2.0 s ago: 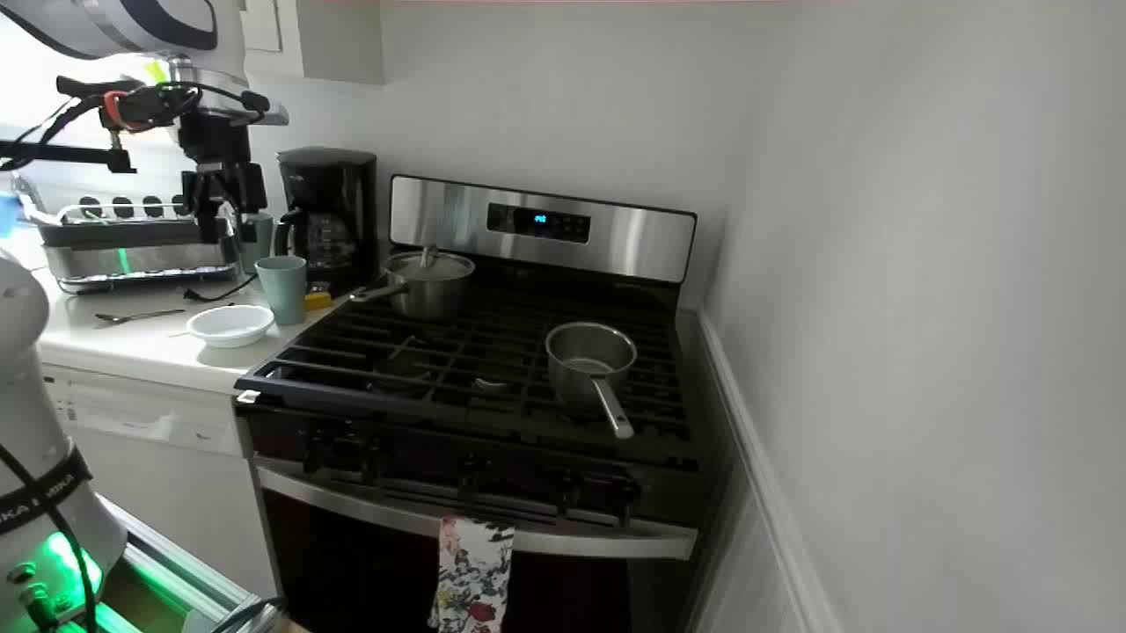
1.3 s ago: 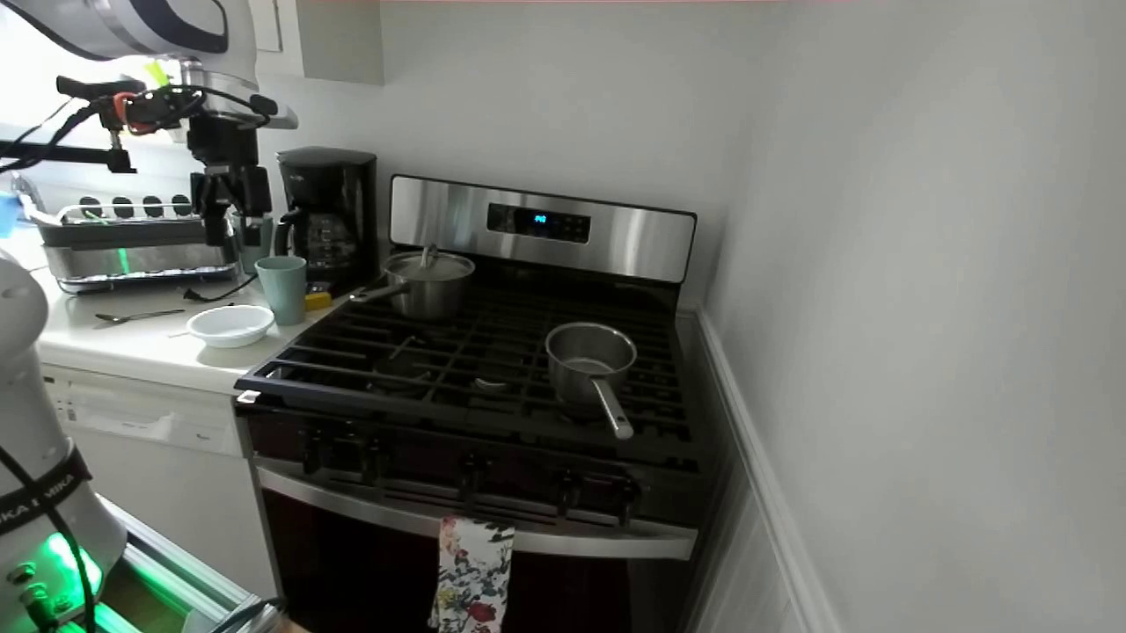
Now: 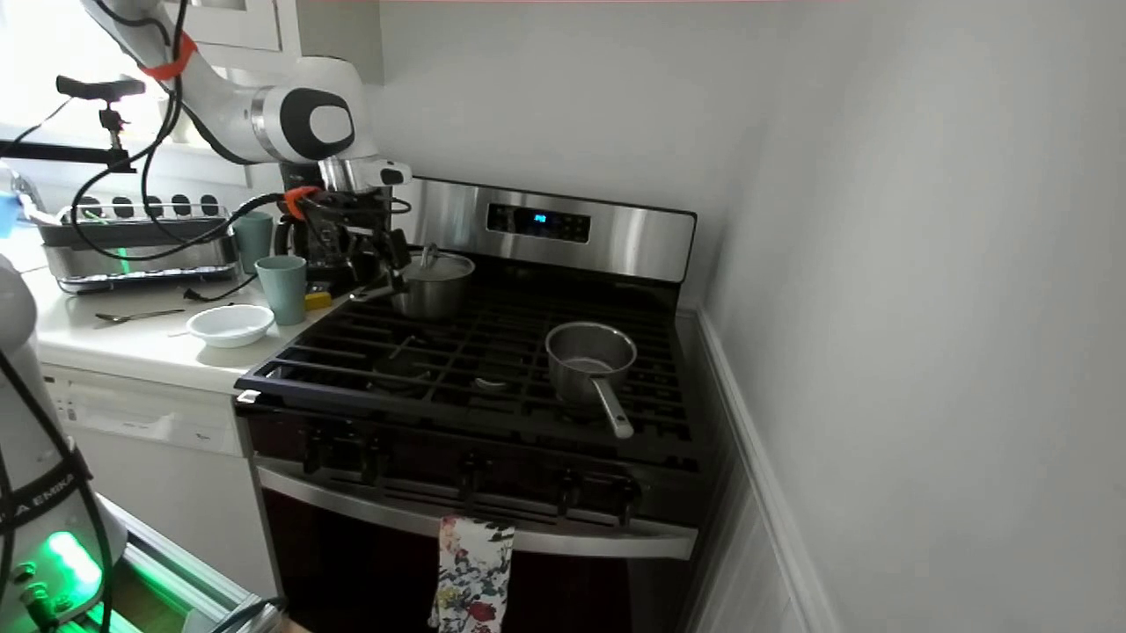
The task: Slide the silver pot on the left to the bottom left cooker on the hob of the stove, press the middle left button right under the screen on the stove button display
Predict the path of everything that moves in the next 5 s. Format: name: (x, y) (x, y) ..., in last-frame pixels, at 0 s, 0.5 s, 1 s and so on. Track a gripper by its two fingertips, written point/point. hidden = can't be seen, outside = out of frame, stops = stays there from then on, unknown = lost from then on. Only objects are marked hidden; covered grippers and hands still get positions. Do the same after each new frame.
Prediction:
silver pot with lid: (424, 285) (424, 285) (424, 285) (427, 287) (421, 289) (415, 292) (410, 298) (404, 303) (396, 309) stops
gripper: (397, 289)/(363, 281) (404, 296)/(368, 287) (398, 302)/(379, 297) (396, 302)/(384, 299) (391, 305)/(379, 301) (376, 313)/(364, 309) (363, 325)/(351, 321) (359, 326)/(347, 321) (347, 333)/(335, 328) (338, 338)/(327, 333) (331, 343)/(320, 337)

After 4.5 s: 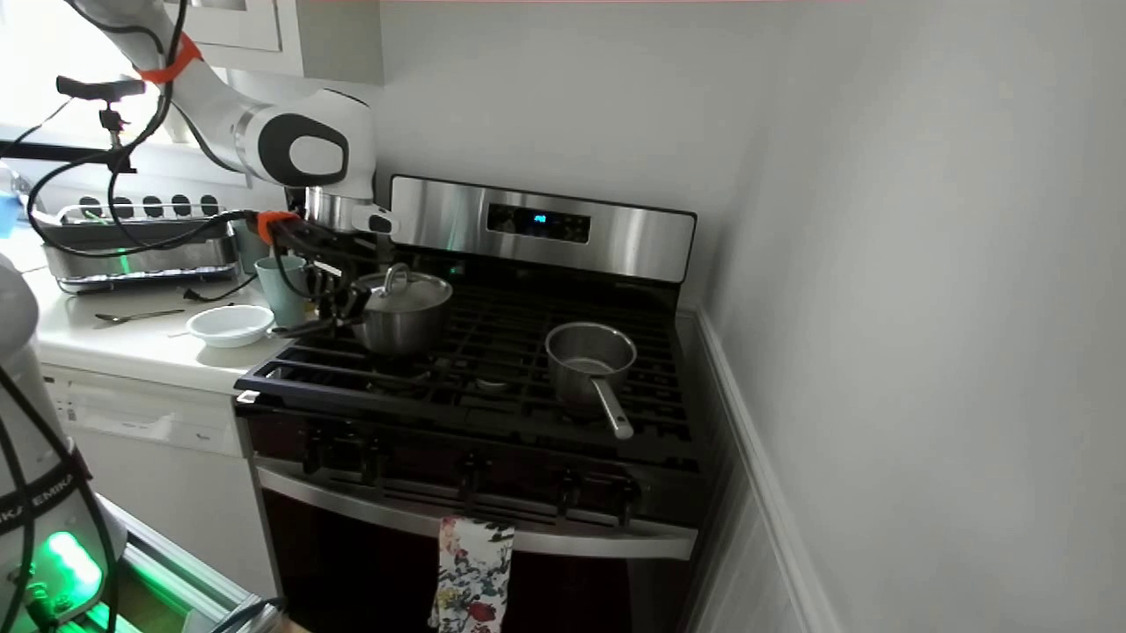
gripper: (337, 339)/(326, 333) (331, 343)/(320, 337) (334, 351)/(315, 339) (350, 337)/(320, 316) (378, 287)/(354, 265) (383, 282)/(360, 259) (442, 256)/(424, 225) (481, 239)/(472, 203) (496, 245)/(490, 212) (503, 250)/(500, 215) (513, 252)/(514, 222)

